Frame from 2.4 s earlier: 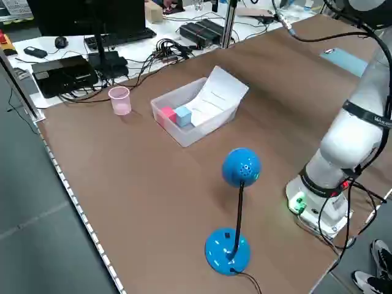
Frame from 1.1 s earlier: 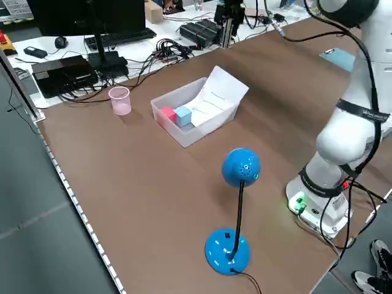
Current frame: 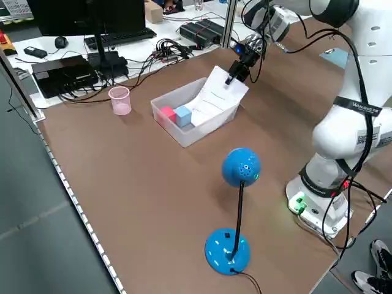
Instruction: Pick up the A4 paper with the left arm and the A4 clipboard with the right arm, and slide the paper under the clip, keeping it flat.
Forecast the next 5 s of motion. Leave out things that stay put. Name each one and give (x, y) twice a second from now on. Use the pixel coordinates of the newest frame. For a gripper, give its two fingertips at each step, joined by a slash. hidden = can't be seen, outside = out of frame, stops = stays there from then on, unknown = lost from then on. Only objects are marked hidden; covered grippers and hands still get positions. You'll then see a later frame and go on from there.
white A4 paper sheet: (214, 98) (214, 97) (214, 96) (215, 92) (219, 72) (222, 52) (223, 45) (223, 42) (227, 38) (229, 36) (231, 33)
light blue clipboard: (349, 63) (349, 63) (349, 63) (349, 63) (349, 63) (349, 63) (349, 58) (349, 53) (343, 44) (331, 45) (316, 54)
left gripper: (227, 84)/(238, 83) (226, 85)/(235, 84) (225, 86)/(231, 85) (225, 83)/(228, 81) (226, 61)/(229, 60) (228, 40)/(231, 38) (228, 31)/(231, 30) (228, 26)/(231, 25) (231, 22)/(234, 21) (234, 18)/(236, 17) (236, 15)/(238, 15)
right gripper: outside outside outside (324, 44)/(334, 51) (324, 47)/(334, 52) (324, 50)/(333, 54) (325, 50)/(333, 53) (325, 50)/(333, 52) (318, 39)/(325, 41) (305, 39)/(312, 41) (290, 47)/(298, 49)

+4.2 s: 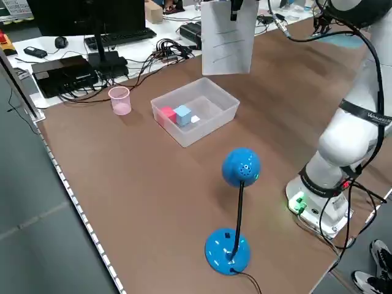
white A4 paper sheet: (228, 37) (230, 35) (232, 33) (232, 32) (232, 32) (230, 33) (227, 34) (227, 33) (227, 32) (227, 31) (248, 39)
light blue clipboard: (340, 40) (325, 49) (310, 57) (299, 70) (290, 85) (288, 90) stops
left gripper: (233, 20)/(235, 19) (235, 17)/(237, 16) (236, 14)/(239, 13) (237, 13)/(239, 12) (236, 13)/(239, 12) (235, 14)/(237, 13) (233, 16)/(236, 15) (233, 16)/(235, 15) (233, 15)/(236, 13) (233, 14)/(236, 12) (254, 21)/(257, 20)
right gripper: (314, 34)/(321, 36) (299, 42)/(307, 44) (284, 50)/(292, 52) (273, 60)/(282, 62) (264, 72)/(274, 75) (261, 73)/(273, 79) (260, 72)/(274, 81) (261, 72)/(274, 81) (262, 72)/(274, 80) (263, 72)/(274, 79) (267, 56)/(278, 64)

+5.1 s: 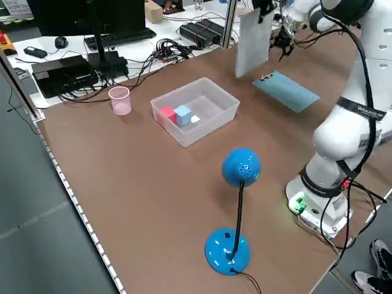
white A4 paper sheet: (254, 42) (263, 48) (273, 54) (281, 60) (282, 65) (283, 70) (285, 75) (286, 79) (284, 79) (284, 79) (285, 83)
left gripper: (260, 23)/(262, 22) (270, 31)/(272, 29) (281, 38)/(283, 36) (289, 46)/(291, 44) (292, 53)/(293, 51) (296, 58)/(296, 55) (300, 63)/(300, 60) (303, 68)/(302, 64) (299, 70)/(299, 67) (298, 70)/(299, 67) (294, 62)/(293, 57)

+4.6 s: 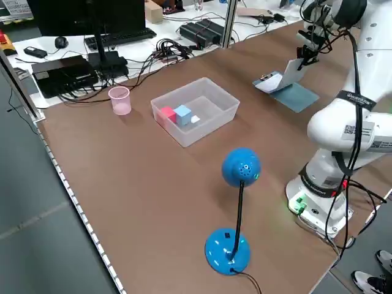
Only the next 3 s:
white A4 paper sheet: (284, 79) (285, 84) (287, 89) (288, 94) stops
left gripper: (298, 70)/(299, 67) (293, 60)/(291, 55) (287, 49)/(283, 42) (282, 39)/(275, 30) (264, 27)/(260, 21) (239, 21)/(245, 16) (214, 15)/(230, 10)

